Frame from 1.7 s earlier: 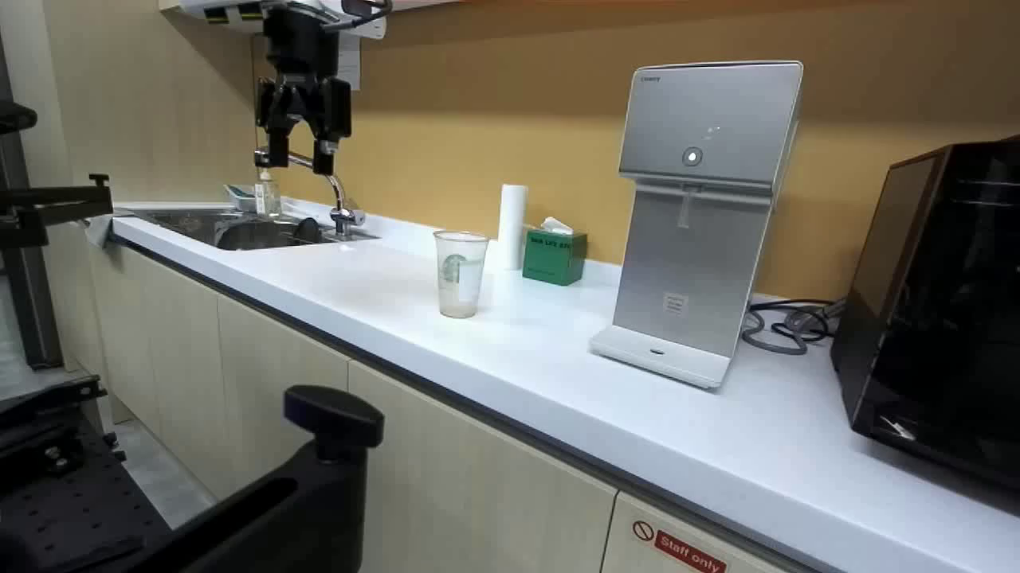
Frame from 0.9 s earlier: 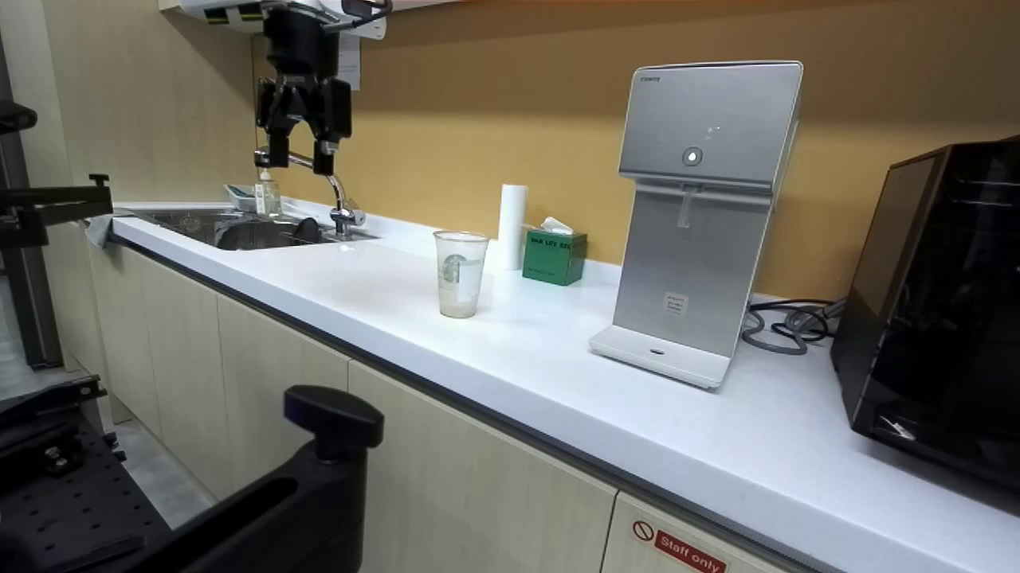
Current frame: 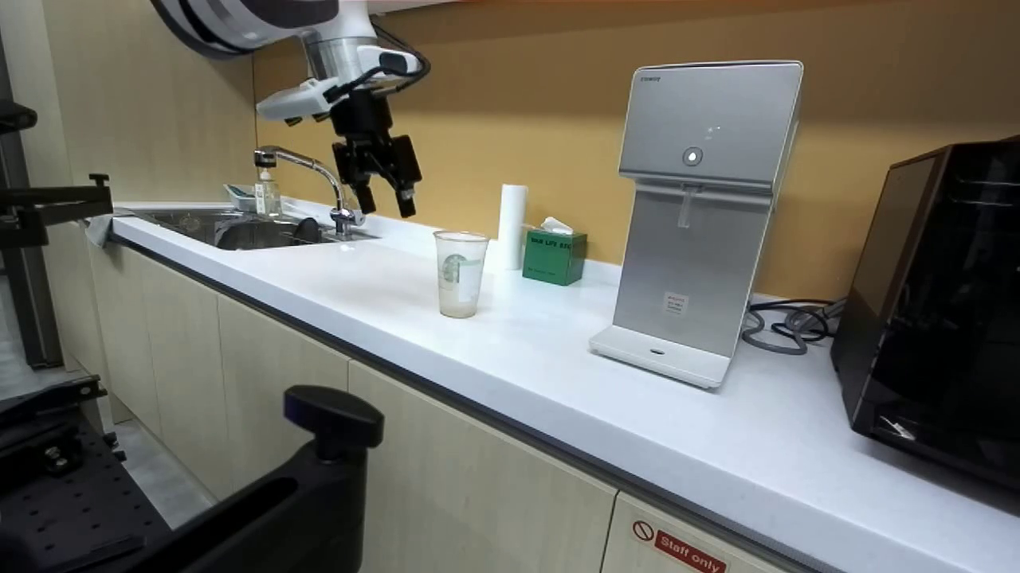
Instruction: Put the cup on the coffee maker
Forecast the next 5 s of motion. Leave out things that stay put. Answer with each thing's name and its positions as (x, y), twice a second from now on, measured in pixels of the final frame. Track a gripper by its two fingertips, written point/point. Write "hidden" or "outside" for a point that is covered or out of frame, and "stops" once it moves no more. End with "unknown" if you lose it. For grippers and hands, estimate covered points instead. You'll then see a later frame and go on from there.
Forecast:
clear plastic cup: (461, 274) (461, 274) (461, 274) (461, 274) (461, 274) (461, 274) (462, 273) (471, 268) (485, 252) (490, 236) (487, 242)
gripper: (411, 215)/(373, 213) (412, 233)/(376, 229) (436, 230)/(408, 222) (447, 231)/(425, 222) (426, 254)/(406, 245) (431, 276)/(413, 263) (459, 285)/(443, 272) (476, 279)/(461, 270) (492, 260)/(483, 256) (502, 237)/(495, 236) (498, 256)/(487, 255)

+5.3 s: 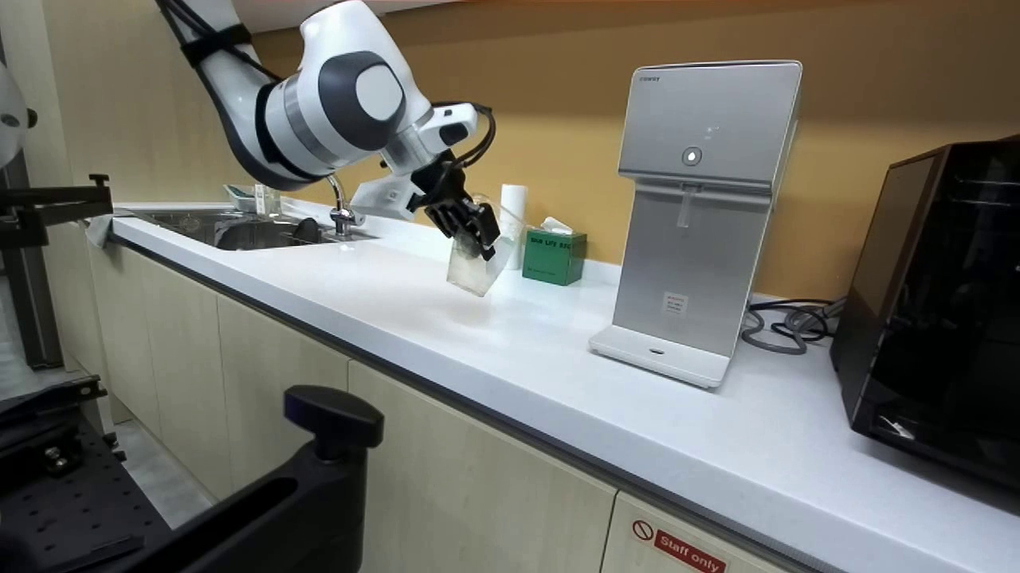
clear plastic cup: (486, 245) (491, 246) (545, 237) (572, 242) (577, 237) (586, 235) (620, 220) (609, 234) (602, 245) (596, 255) (596, 251)
gripper: (494, 258)/(482, 255) (498, 259)/(485, 255) (558, 254)/(545, 250) (584, 258)/(571, 254) (590, 253)/(576, 251) (597, 251)/(584, 249) (632, 236)/(617, 234) (622, 248)/(607, 246) (607, 276)/(594, 273) (605, 277)/(592, 274) (610, 267)/(596, 264)

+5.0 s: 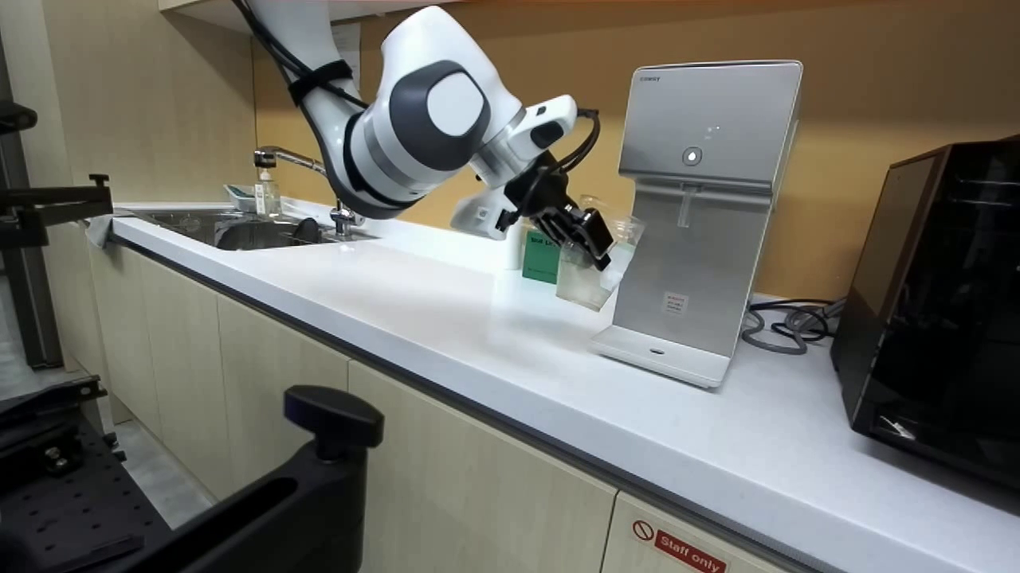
clear plastic cup: (596, 251) (602, 271) (614, 274) (629, 259) (626, 262) (621, 270) (626, 275) (635, 285) (643, 291) (646, 290) (657, 288)
gripper: (610, 267)/(596, 264) (613, 287)/(600, 284) (625, 290)/(613, 287) (644, 274)/(631, 272) (639, 276)/(626, 273) (633, 287)/(621, 284) (637, 290)/(625, 287) (648, 299)/(637, 296) (653, 305)/(643, 302) (656, 301)/(645, 297) (665, 301)/(654, 298)

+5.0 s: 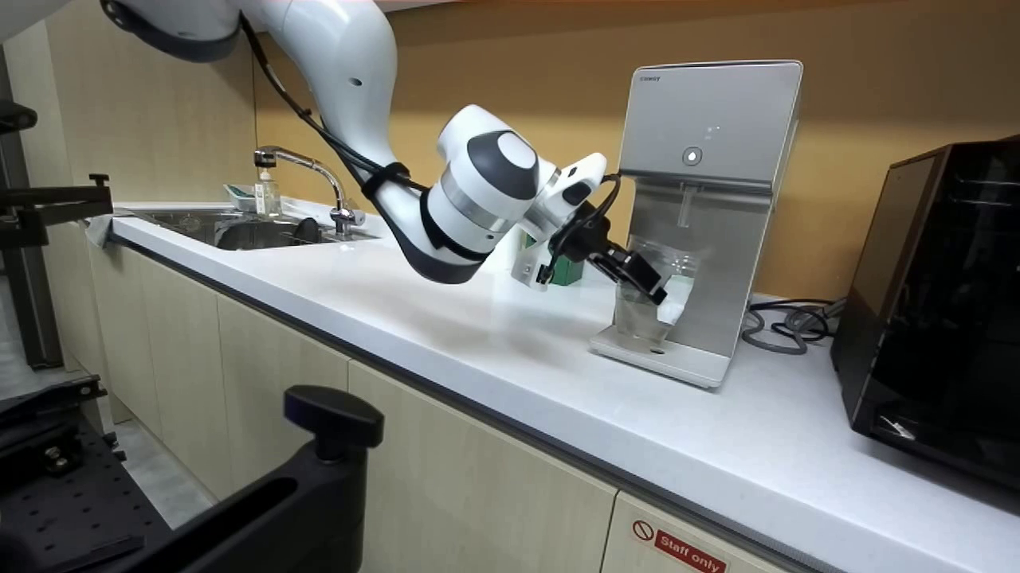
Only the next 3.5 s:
gripper: (665, 301)/(654, 298) (667, 305)/(647, 300) (665, 311)/(633, 305) (621, 337)/(587, 330) (579, 335)/(543, 330) (571, 281)/(528, 283) (553, 208)/(508, 213) (534, 223)/(486, 221)

